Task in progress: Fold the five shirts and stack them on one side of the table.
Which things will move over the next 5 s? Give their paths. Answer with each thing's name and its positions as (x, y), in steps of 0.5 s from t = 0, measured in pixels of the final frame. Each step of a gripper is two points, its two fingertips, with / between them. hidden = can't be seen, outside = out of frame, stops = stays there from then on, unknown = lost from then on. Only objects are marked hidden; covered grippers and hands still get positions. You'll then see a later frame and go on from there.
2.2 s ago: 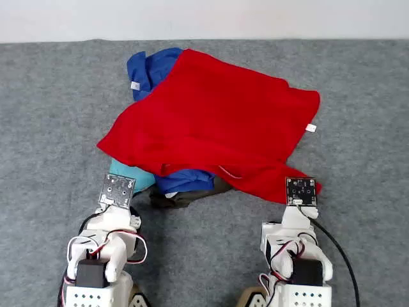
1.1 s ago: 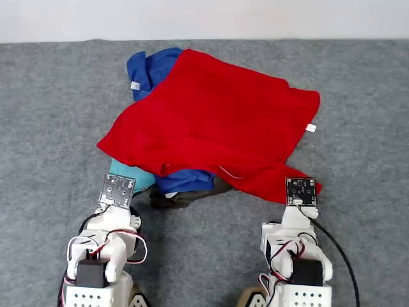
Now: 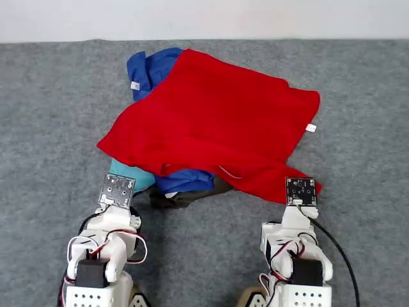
red shirt: (216, 123) (216, 123) (216, 123) (216, 123) (216, 123) (216, 123) (216, 122) (218, 121) (203, 119) (123, 115) (44, 124)
blue shirt: (170, 120) (170, 120) (170, 120) (170, 120) (170, 120) (170, 120) (168, 116) (161, 104) (148, 94) (112, 90) hidden
turquoise shirt: (134, 174) (134, 174) (134, 174) (134, 174) (134, 174) (134, 174) (131, 171) (124, 163) (108, 152) (53, 137) (4, 151)
white shirt: hidden hidden hidden hidden hidden hidden hidden hidden (138, 149) (97, 149) (48, 169)
left gripper: (124, 211)/(118, 210) (135, 214)/(129, 212) (134, 209)/(125, 205) (130, 201)/(118, 197) (147, 185)/(136, 170) (164, 183)/(154, 153) (170, 182)/(160, 148) (156, 154)/(149, 135) (127, 122)/(122, 115) (45, 90)/(40, 85) (0, 115)/(0, 115)

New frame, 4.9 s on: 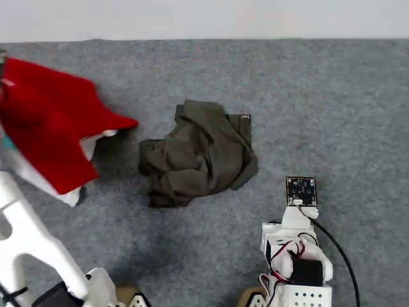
red shirt: (46, 116) (43, 140) (50, 144) stops
blue shirt: hidden hidden (3, 162) (8, 173) stops
turquoise shirt: (5, 141) (9, 176) (28, 187) (37, 191) (37, 191) hidden hidden (37, 191) stops
white shirt: (51, 163) (39, 187) (33, 199) (33, 201) (33, 201) hidden hidden (33, 201) stops
left gripper: (0, 115)/(0, 115) outside outside outside (25, 172)/(8, 168) (69, 170)/(50, 163) (121, 179)/(102, 166) (161, 194)/(143, 176) (172, 205)/(155, 186) (175, 209)/(158, 188) (180, 213)/(160, 192)
right gripper: (288, 224)/(294, 224) (288, 224)/(294, 224) (288, 224)/(294, 224) (288, 224)/(294, 224) (286, 224)/(293, 224) (280, 224)/(286, 223) (281, 218)/(288, 217) (291, 209)/(297, 209) (304, 204)/(311, 204) (316, 208)/(323, 209) (316, 208)/(323, 209)

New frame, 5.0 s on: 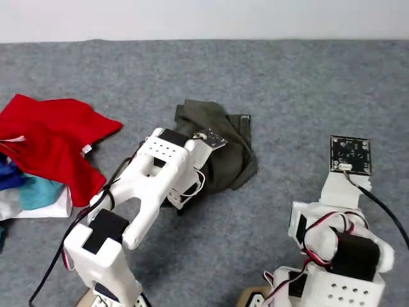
dark olive shirt: (198, 155) (199, 154) (200, 152) (201, 150) (187, 150) (169, 157) (164, 164) (160, 171) stops
left gripper: (180, 213)/(160, 192) (176, 201)/(161, 186) (172, 190)/(163, 180) (167, 178)/(164, 173) (133, 168)/(128, 163) (88, 175)/(80, 172) (72, 191)/(59, 190) (54, 202)/(31, 203) (42, 207)/(16, 209) (41, 209)/(16, 211) (42, 210)/(17, 212)
right gripper: (316, 208)/(323, 209) (315, 207)/(323, 207) (315, 206)/(323, 206) (314, 205)/(322, 205) (308, 206)/(315, 205) (300, 206)/(308, 206) (286, 209)/(295, 205) (256, 213)/(270, 204) (185, 216)/(200, 198) (152, 218)/(163, 204) (132, 220)/(137, 213)

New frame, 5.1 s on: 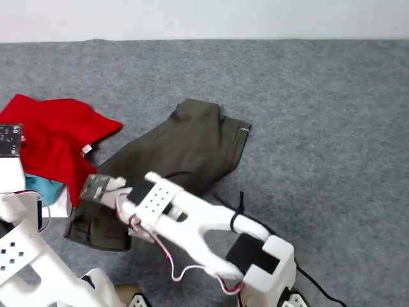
dark olive shirt: (160, 173) (163, 170) (176, 169) (196, 174) (205, 175) (206, 175) (206, 175) (206, 175) (207, 174) (207, 171) (200, 160)
left gripper: (42, 210)/(18, 212) (42, 209)/(18, 212) (54, 206)/(29, 206) (104, 205)/(80, 196) (157, 225)/(137, 207) (176, 239)/(160, 217) (183, 246)/(170, 223) (180, 247)/(171, 229) (176, 241)/(171, 233) (174, 227)/(169, 221) (143, 189)/(142, 186)
right gripper: (128, 221)/(132, 214) (157, 192)/(161, 186) (213, 167)/(218, 162) (276, 162)/(280, 158) (290, 167)/(294, 162) (291, 167)/(296, 162) (291, 167)/(296, 162) (291, 167)/(296, 162) (291, 167)/(296, 162) (291, 167)/(296, 162) (295, 155)/(301, 150)

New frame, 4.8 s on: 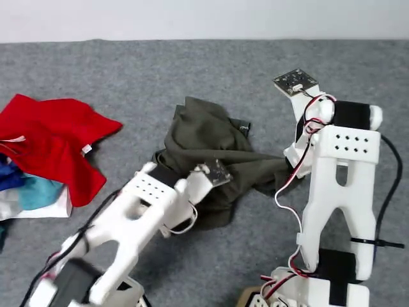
dark olive shirt: (208, 169) (187, 146) (167, 123) (167, 157) (171, 187) (180, 203) (192, 195) (203, 172) (214, 150) (214, 164) (214, 178)
left gripper: (173, 219)/(169, 214) (98, 145)/(101, 144) (23, 71)/(33, 74) (3, 76)/(6, 78) (0, 120)/(0, 120) (16, 126)/(22, 127) (45, 93)/(54, 96) (74, 56)/(83, 60) (104, 19)/(111, 24) (115, 70)/(119, 71) (126, 121)/(127, 118)
right gripper: (291, 167)/(296, 162) (301, 136)/(308, 132) (311, 105)/(321, 102) (344, 97)/(357, 93) (362, 124)/(376, 120) (341, 152)/(353, 150) (323, 139)/(334, 136) (317, 106)/(328, 103) (312, 73)/(321, 69) (311, 104)/(319, 101) (310, 136)/(317, 132)

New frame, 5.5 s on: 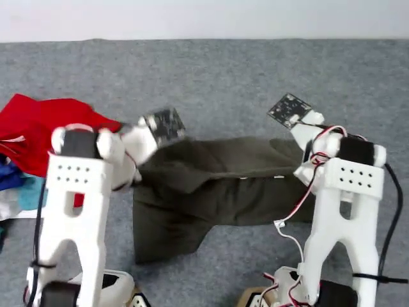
left gripper: (137, 171)/(134, 165) (141, 208)/(139, 201) (135, 234)/(141, 206) (134, 234)/(140, 204) (132, 233)/(139, 203) (131, 233)/(139, 201) (141, 236)/(145, 206) (151, 240)/(152, 210) (154, 236)/(155, 212) (158, 231)/(158, 215) (161, 227)/(160, 217)
right gripper: (309, 168)/(314, 164) (313, 176)/(318, 171) (311, 178)/(318, 173) (312, 181)/(325, 170) (312, 183)/(331, 168) (313, 185)/(337, 165) (311, 194)/(333, 175) (308, 203)/(328, 184) (310, 203)/(326, 188) (312, 204)/(324, 193) (314, 204)/(321, 197)

